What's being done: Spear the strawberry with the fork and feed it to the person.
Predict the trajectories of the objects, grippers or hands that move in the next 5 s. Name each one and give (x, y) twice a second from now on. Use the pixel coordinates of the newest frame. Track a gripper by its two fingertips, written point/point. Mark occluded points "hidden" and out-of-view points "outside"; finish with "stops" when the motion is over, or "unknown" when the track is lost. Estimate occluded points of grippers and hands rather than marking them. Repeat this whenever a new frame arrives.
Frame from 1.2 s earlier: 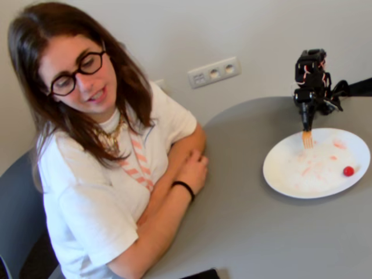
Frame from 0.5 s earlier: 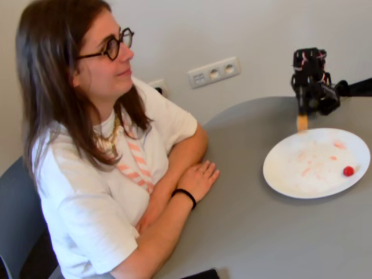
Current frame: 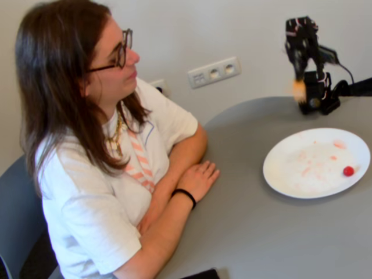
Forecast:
red strawberry: (348, 171) (348, 170) (348, 168) (342, 156) (310, 103) hidden hidden (143, 52) (131, 60) hidden hidden
small wooden fork: (299, 85) (316, 109) (333, 132) (340, 141) (310, 89) (281, 40) (244, 1) (181, 31) (156, 57) (194, 45) (259, 18)
black robot gripper: (299, 82)/(299, 79) (316, 107)/(316, 104) (333, 133)/(332, 129) (340, 142)/(339, 139) (310, 89)/(310, 86) (277, 40)/(278, 37) (232, 2)/(235, 0) (173, 34)/(176, 30) (153, 61)/(155, 55) outside outside

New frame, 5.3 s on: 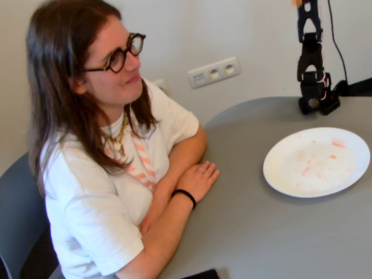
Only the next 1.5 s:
small wooden fork: (298, 2) (301, 81) (303, 125) (304, 133)
black robot gripper: outside (303, 111)/(302, 108) (303, 124)/(303, 121) (304, 133)/(304, 130)

